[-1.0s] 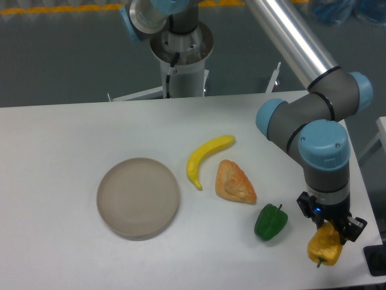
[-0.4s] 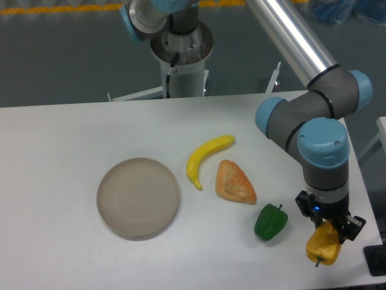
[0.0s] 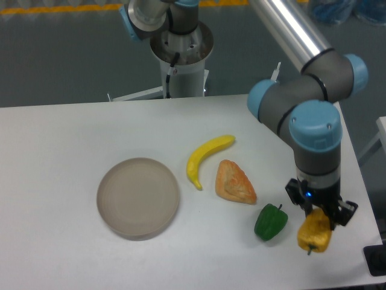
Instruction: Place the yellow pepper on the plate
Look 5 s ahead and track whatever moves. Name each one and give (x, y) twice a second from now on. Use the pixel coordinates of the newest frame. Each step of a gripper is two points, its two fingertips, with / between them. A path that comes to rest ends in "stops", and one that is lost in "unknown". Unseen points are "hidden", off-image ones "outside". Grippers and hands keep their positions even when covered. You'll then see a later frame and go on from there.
yellow bell pepper: (315, 231) (250, 202) (208, 197) (172, 199) (152, 197) (145, 195) (140, 196) stops
gripper: (329, 224)/(317, 219) (265, 188)/(252, 184) (198, 185)/(187, 182) (172, 191)/(161, 188) (163, 191)/(154, 187) (153, 189)/(144, 184) (150, 190)/(141, 185) (150, 191)/(141, 186) (150, 192)/(141, 186) (156, 194)/(136, 182) (170, 193)/(141, 178)

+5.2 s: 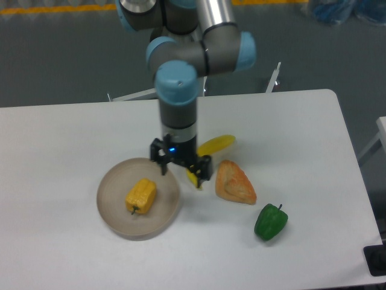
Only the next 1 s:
gripper: (197, 185)/(165, 173) (262, 167)/(229, 156) (285, 165)/(251, 152)

